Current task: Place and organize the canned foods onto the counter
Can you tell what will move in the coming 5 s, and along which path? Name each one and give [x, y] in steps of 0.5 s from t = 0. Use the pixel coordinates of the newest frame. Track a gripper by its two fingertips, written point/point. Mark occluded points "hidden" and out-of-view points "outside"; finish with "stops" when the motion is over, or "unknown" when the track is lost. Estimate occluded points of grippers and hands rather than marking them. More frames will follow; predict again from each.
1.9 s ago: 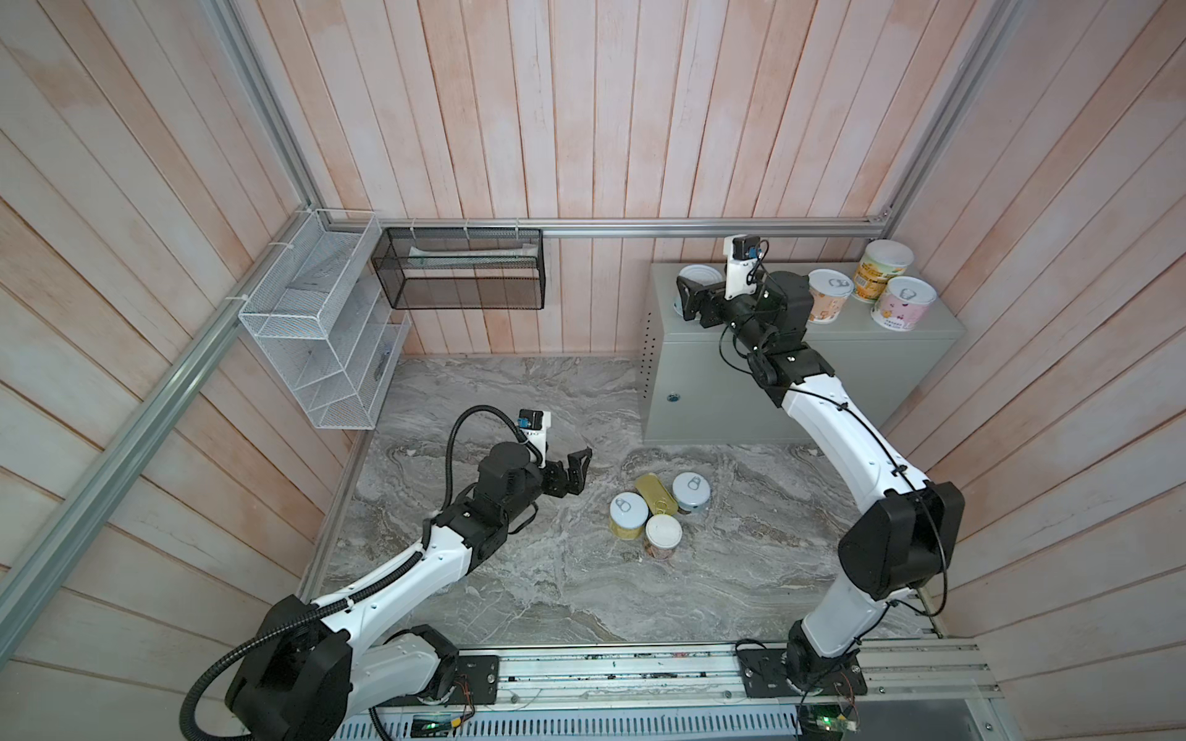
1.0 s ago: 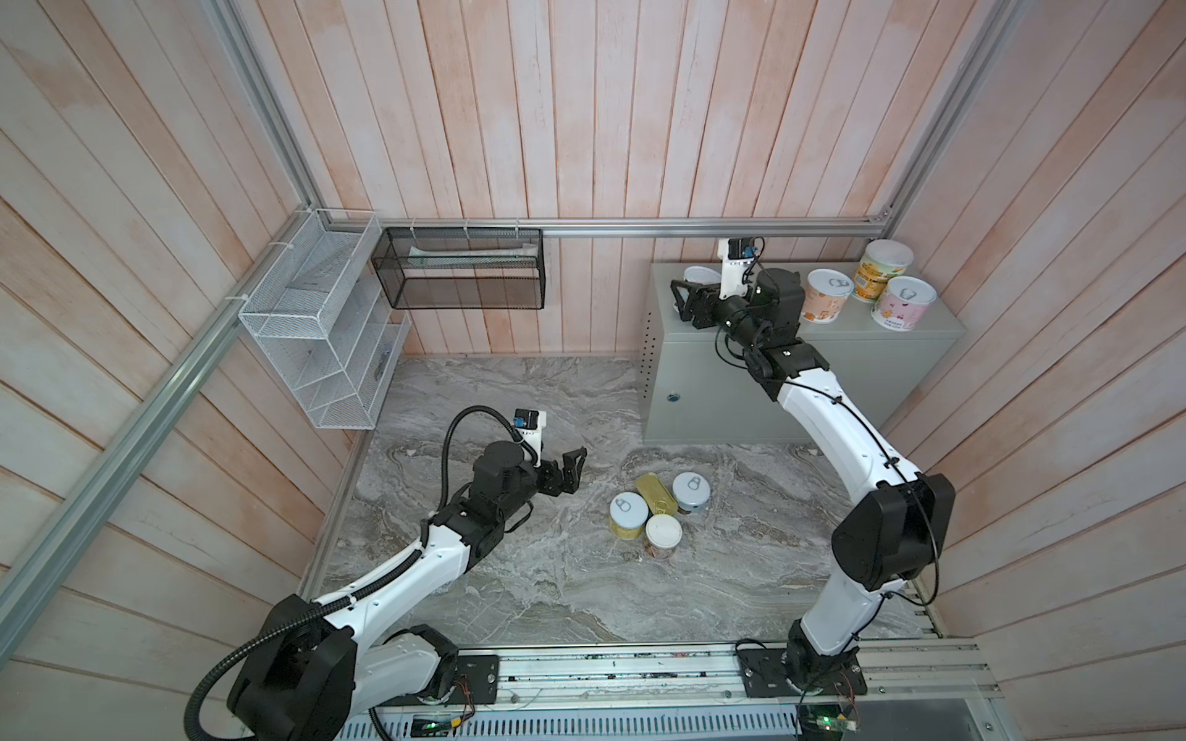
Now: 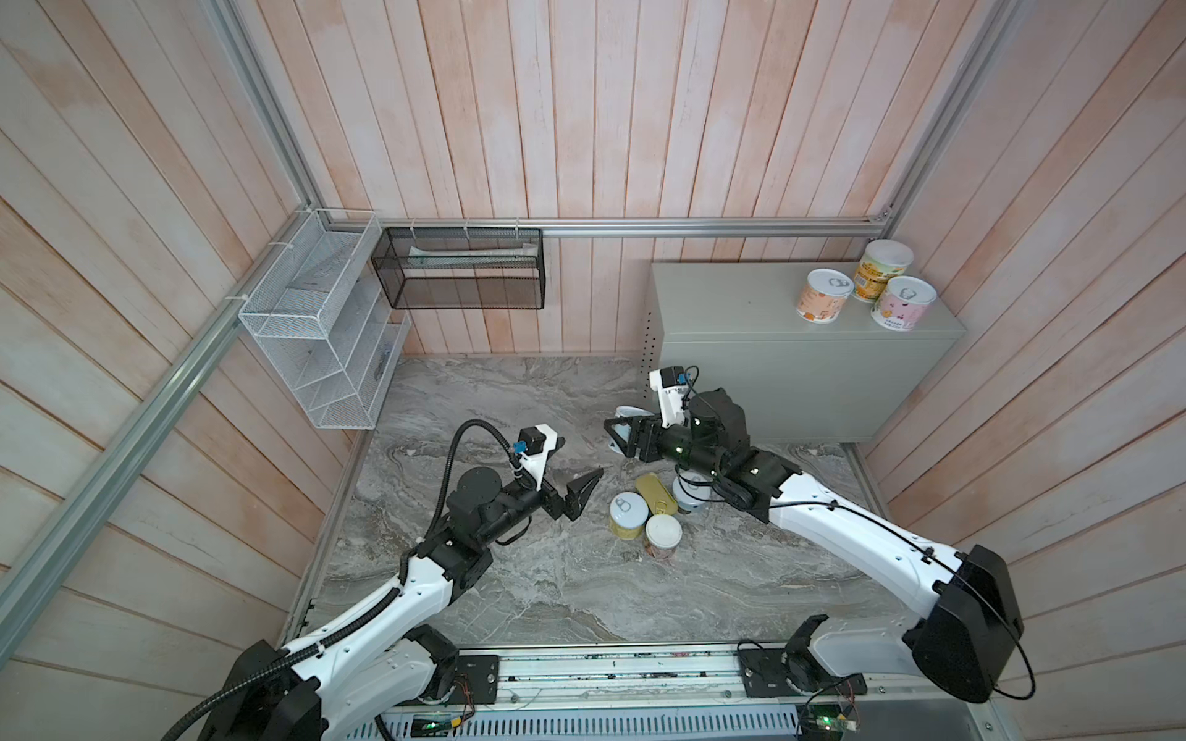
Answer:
light blue can with white lid: [630, 428] [594, 452] [576, 483] [581, 499] [573, 507] [564, 514] [560, 518] [560, 519] [560, 520] [575, 514] [581, 505]
robot's left gripper: [564, 440]/[601, 470] [513, 459]/[559, 477] [491, 466]/[539, 475] [492, 469]/[540, 477] [499, 479]/[546, 481] [529, 487]/[567, 476] [532, 533]/[567, 511] [540, 534]/[568, 504] [542, 536]/[570, 505] [566, 520]/[592, 496] [573, 510]/[595, 491]
robot's right gripper: [606, 422]/[632, 419] [568, 446]/[595, 445] [547, 486]/[577, 477] [559, 509]/[587, 497] [557, 490]/[592, 475] [602, 490]/[641, 476] [617, 491]/[657, 474] [624, 493]/[664, 476] [619, 507]/[655, 486] [611, 518]/[644, 493] [616, 522]/[649, 498]

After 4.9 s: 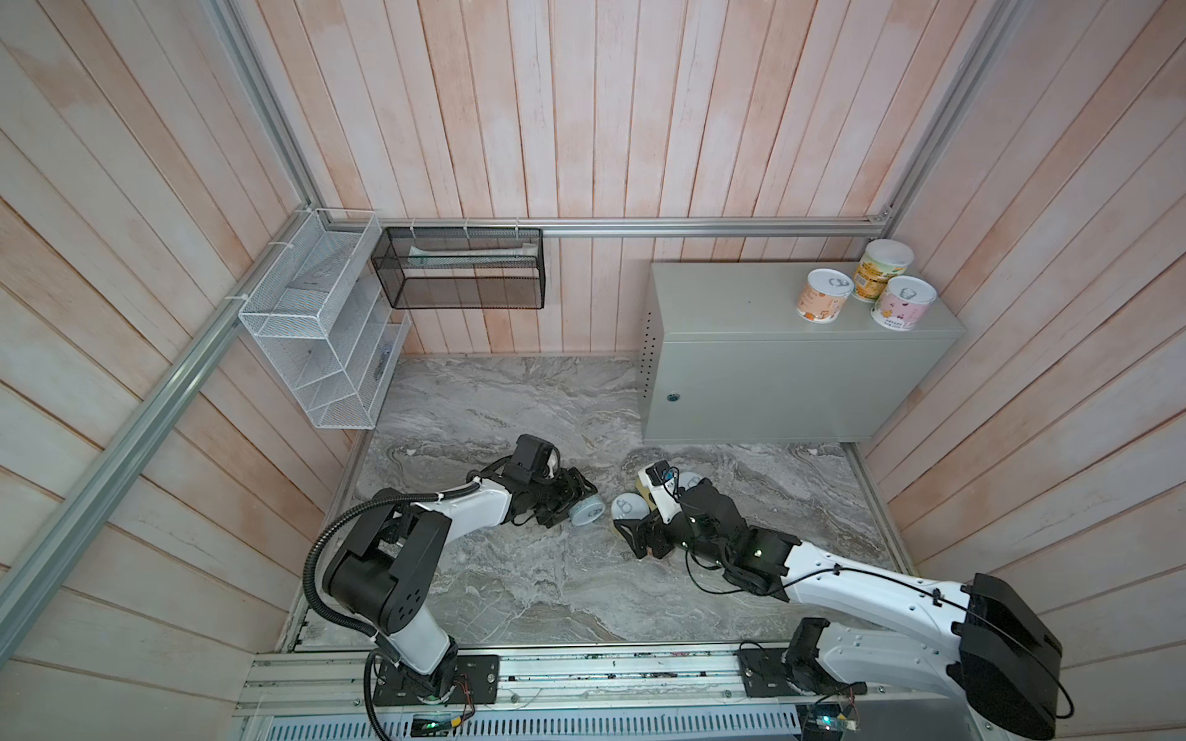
light blue can with white lid: [582, 508] [576, 489] [583, 478] [585, 477] [584, 477] [583, 475] [590, 469] [604, 459] [613, 466] [618, 477] [622, 482]
robot's left gripper: [573, 511]/[595, 492] [567, 493]/[588, 472] [576, 481]/[594, 458] [575, 485]/[593, 462] [577, 482]/[592, 457] [575, 480]/[590, 454] [569, 482]/[588, 448] [538, 474]/[571, 460] [556, 484]/[594, 510] [583, 479]/[612, 518] [598, 473]/[623, 509]
robot's right gripper: [616, 522]/[649, 498] [609, 524]/[640, 497] [588, 513]/[621, 486] [570, 488]/[605, 462] [562, 482]/[598, 457] [564, 478]/[592, 459] [573, 482]/[600, 464] [601, 459]/[625, 445] [602, 467]/[623, 454] [605, 478]/[625, 469] [607, 481]/[627, 474]

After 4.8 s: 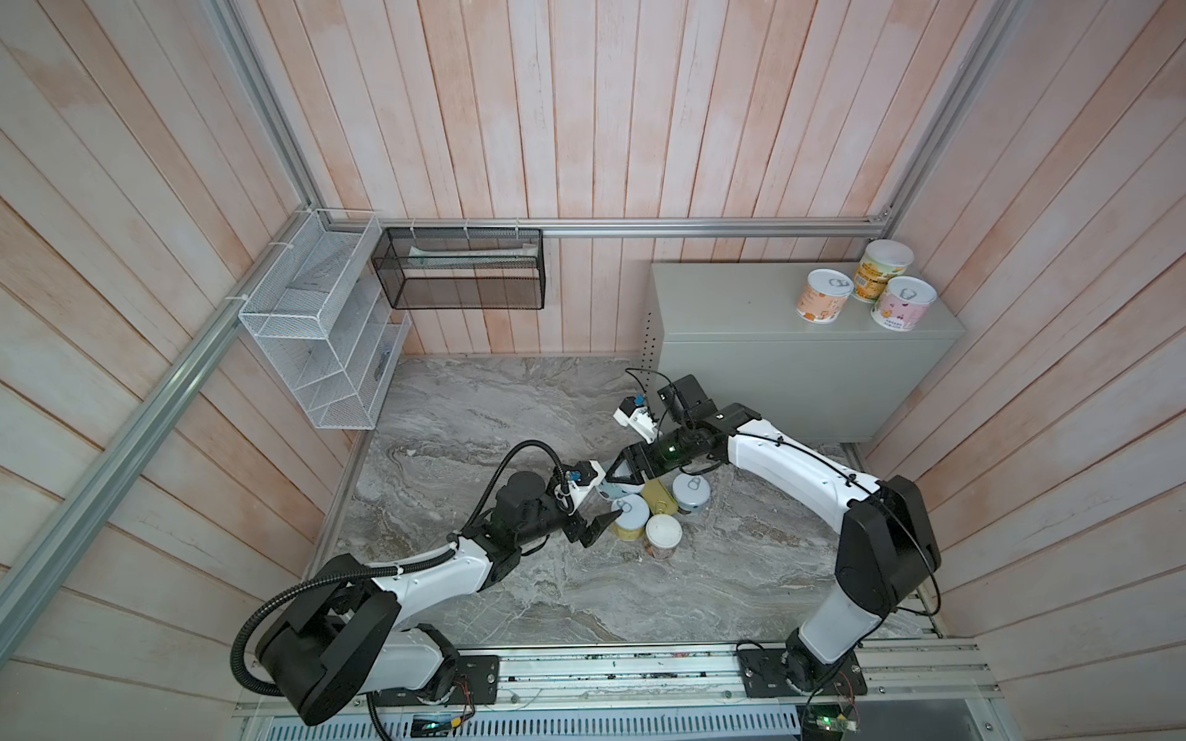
light blue can with white lid: [621, 482] [623, 484] [625, 485] [625, 485] [625, 485] [623, 484] [618, 479] [631, 436] [649, 385] [659, 344] [667, 306]
robot's left gripper: [595, 474]/[621, 512] [602, 470]/[627, 505] [616, 472]/[635, 503] [619, 473]/[637, 502] [618, 473]/[640, 505] [616, 472]/[636, 500] [613, 467]/[634, 495] [610, 464]/[632, 491] [638, 372]/[664, 403] [670, 313]/[692, 344] [665, 290]/[686, 318]
robot's right gripper: [606, 478]/[626, 470] [606, 483]/[627, 476] [608, 486]/[630, 479] [610, 485]/[632, 479] [608, 486]/[628, 482] [607, 483]/[627, 479] [604, 476]/[625, 472] [621, 461]/[648, 453] [685, 452]/[723, 441] [698, 466]/[735, 460] [698, 466]/[734, 462]

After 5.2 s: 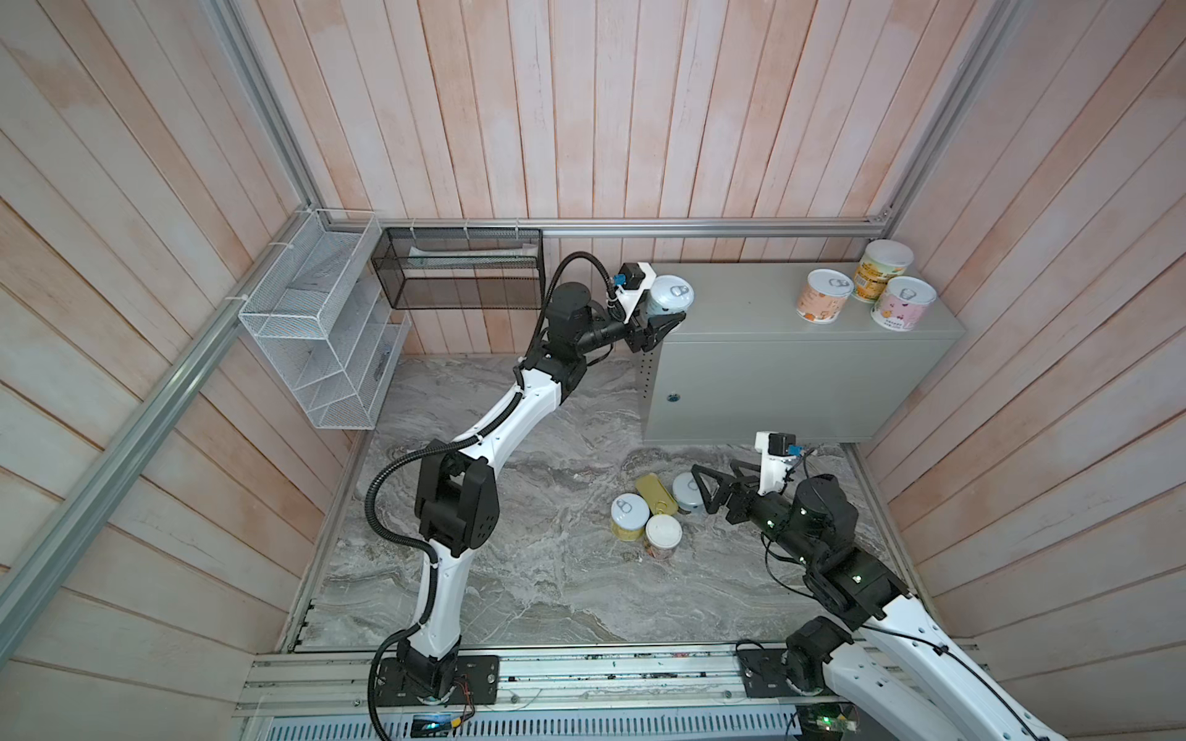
light blue can with white lid: [665, 300] [674, 298] [676, 301] [676, 302] [676, 302] [676, 302] [676, 302] [676, 302] [676, 302] [685, 300] [693, 299]
robot's left gripper: [664, 286]/[683, 313] [674, 284]/[689, 312] [672, 288]/[692, 325] [668, 293]/[688, 330] [658, 301]/[680, 339] [640, 309]/[667, 348] [590, 356]/[627, 388] [550, 391]/[592, 421] [537, 406]/[580, 436] [539, 413]/[581, 442] [540, 416]/[582, 445]
robot's right gripper: [695, 467]/[731, 463] [690, 467]/[727, 464] [690, 467]/[727, 464] [688, 467]/[726, 465] [686, 462]/[725, 458] [686, 449]/[726, 443] [690, 372]/[739, 364] [659, 310]/[712, 295] [650, 298]/[701, 284] [662, 297]/[713, 285] [662, 294]/[712, 281]

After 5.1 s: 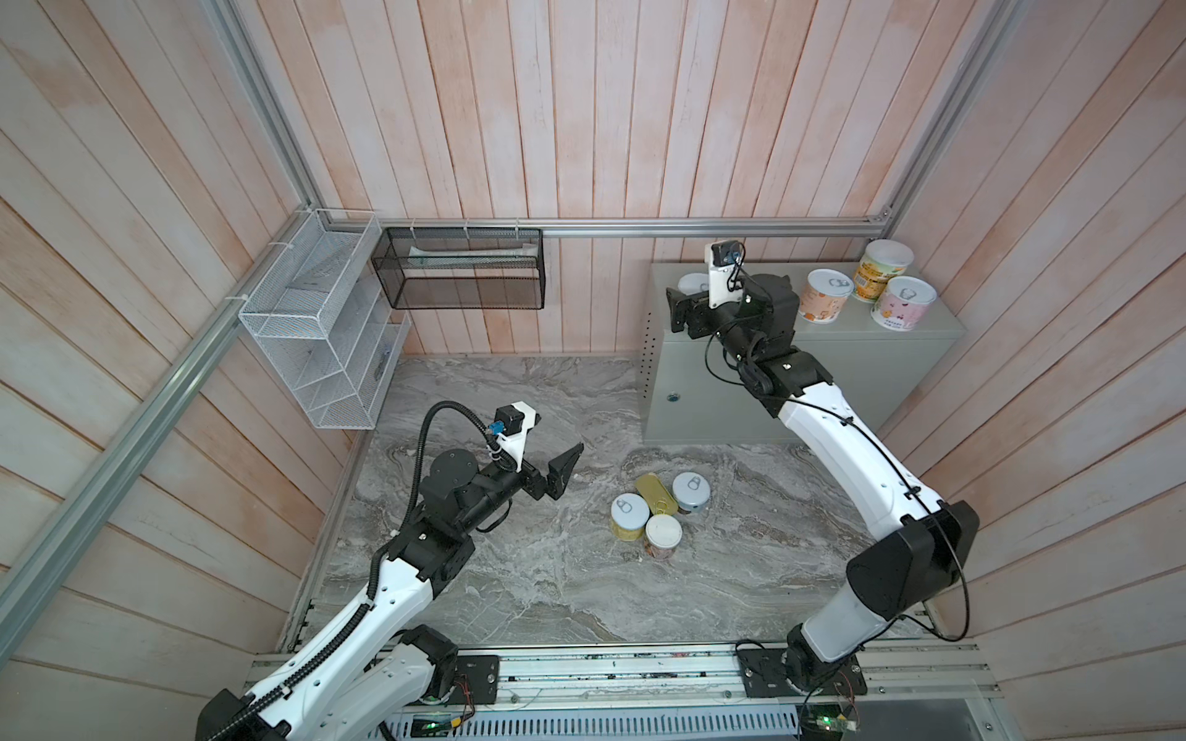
yellow can with white lid: [628, 517] [628, 517] [628, 517] [628, 517] [628, 517] [628, 517] [629, 517] [630, 517] [629, 516] [625, 515] [613, 499]
robot's left gripper: [540, 417]/[582, 446] [547, 424]/[587, 454] [567, 442]/[604, 471] [569, 451]/[606, 477] [586, 482]/[621, 506] [598, 510]/[632, 535] [609, 506]/[643, 531] [618, 489]/[650, 517] [619, 495]/[645, 521] [614, 497]/[638, 520] [602, 484]/[629, 500]
robot's right gripper: [667, 290]/[717, 277] [707, 318]/[763, 308] [703, 385]/[753, 374] [673, 420]/[719, 407] [680, 455]/[724, 445] [684, 460]/[728, 452] [691, 463]/[735, 455] [690, 472]/[734, 464] [692, 474]/[736, 466] [690, 476]/[733, 467] [669, 500]/[703, 481]

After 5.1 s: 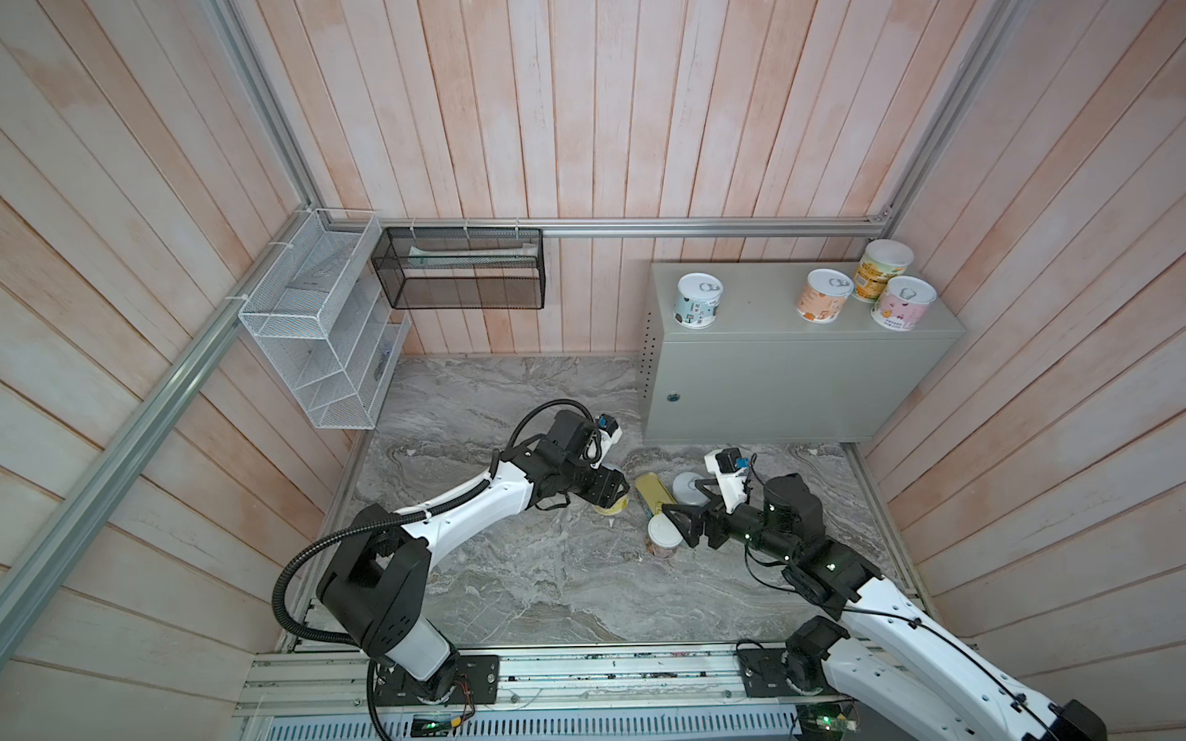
yellow can with white lid: [610, 495] [619, 480] [627, 478] [630, 477] [632, 476] [645, 462] [661, 445] [710, 393] [770, 326] [782, 296] [777, 292]
robot's left gripper: [600, 476]/[627, 490] [608, 461]/[636, 474] [613, 462]/[640, 474] [615, 463]/[641, 475] [616, 458]/[643, 471] [613, 453]/[647, 468] [587, 438]/[626, 453] [563, 443]/[604, 458] [572, 441]/[608, 466] stops
robot's right gripper: [664, 506]/[695, 484] [631, 513]/[655, 478] [619, 499]/[645, 461] [613, 492]/[638, 455] [610, 487]/[629, 456] [617, 478]/[637, 451] [633, 462]/[657, 439] [706, 384]/[742, 369] [758, 316]/[799, 307] [758, 296]/[796, 292] [750, 296]/[786, 291]

